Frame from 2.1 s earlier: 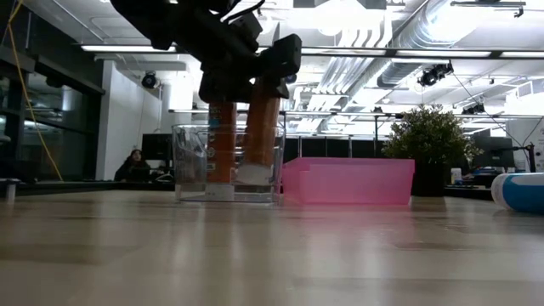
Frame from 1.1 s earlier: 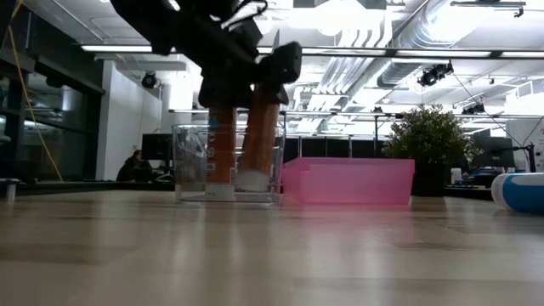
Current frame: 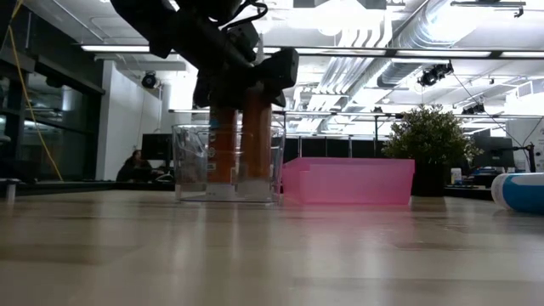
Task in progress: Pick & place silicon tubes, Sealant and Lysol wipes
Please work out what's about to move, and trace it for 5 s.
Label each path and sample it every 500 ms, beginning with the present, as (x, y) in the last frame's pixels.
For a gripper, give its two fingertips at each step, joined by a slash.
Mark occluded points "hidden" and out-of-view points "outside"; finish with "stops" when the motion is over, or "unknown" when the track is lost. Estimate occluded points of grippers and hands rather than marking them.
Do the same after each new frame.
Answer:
orange and white sealant tube: (257, 124) (257, 125) (258, 125) (250, 124) (245, 124) stops
robot's left gripper: (259, 106)/(283, 101) (262, 109)/(286, 104) (260, 98)/(285, 95) (245, 83)/(270, 83) (233, 45)/(257, 43) outside outside outside outside outside outside
robot's right gripper: outside outside outside outside outside outside outside outside/(375, 19) outside outside outside

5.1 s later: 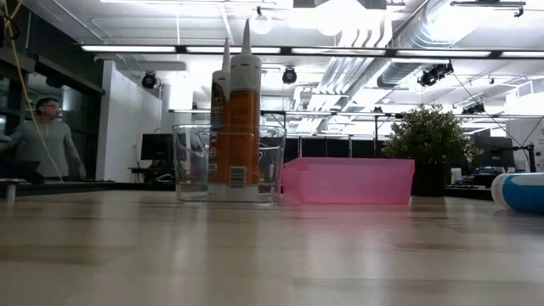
blue and white silicone tube: hidden hidden hidden hidden (491, 85) (405, 17) (388, 17) (365, 51) (341, 93) (317, 118) (321, 148)
robot's right gripper: outside outside outside outside outside outside/(383, 49) outside/(381, 52) (340, 45)/(357, 77) (322, 91)/(338, 111) (300, 117)/(316, 133) (298, 151)/(318, 161)

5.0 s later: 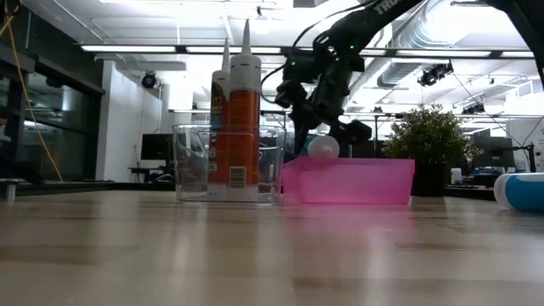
blue and white silicone tube: (321, 148) (325, 155) (323, 161) (306, 186) (314, 187) (319, 188) (315, 188) stops
robot's right gripper: (298, 151)/(318, 161) (309, 163)/(331, 171) (303, 160)/(331, 172) (297, 148)/(321, 162) (335, 97)/(356, 110) (438, 65)/(458, 72) (540, 99)/outside outside outside outside outside

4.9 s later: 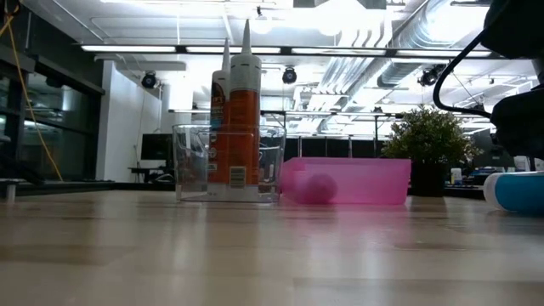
blue and white silicone tube: (313, 188) (313, 188) (313, 188) (313, 188) (313, 188) (313, 188) (311, 188) (308, 188) (305, 188) (301, 188) (299, 188)
blue and white silicone tube: (522, 193) (513, 185) (491, 150) (464, 107) (379, 60) (342, 93) (338, 126) (339, 154) (339, 178) (332, 185) (330, 188)
robot's right gripper: outside outside (528, 182)/outside (481, 122)/(510, 146) (351, 51)/(370, 74) (319, 85)/(335, 100) (313, 141)/(330, 153) (318, 165)/(337, 173) (316, 165)/(339, 175) (306, 153)/(323, 163) (369, 126)/(382, 127)

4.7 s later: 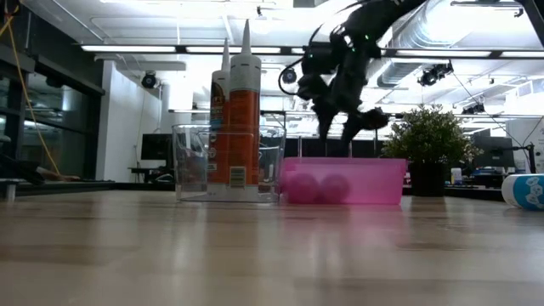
blue and white silicone tube: (529, 192) (529, 192) (529, 192) (529, 192) (529, 192) (529, 192) (529, 192) (528, 192) (527, 192) (522, 185) (513, 167)
robot's right gripper: (318, 146)/(334, 154) (389, 109)/(399, 109) (435, 73)/(447, 80) (520, 83)/(535, 91) outside outside outside outside outside outside outside

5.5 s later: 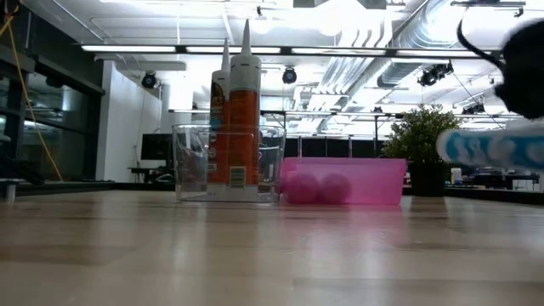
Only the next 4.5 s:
blue and white silicone tube: (503, 149) (433, 129) (363, 109) (352, 142) (358, 176) (362, 186) stops
robot's right gripper: outside (405, 82)/(430, 102) (339, 92)/(356, 106) (337, 152)/(357, 162) (349, 166)/(372, 175) (341, 155)/(369, 167) (346, 61)/(357, 77) outside outside (434, 15)/(434, 15)

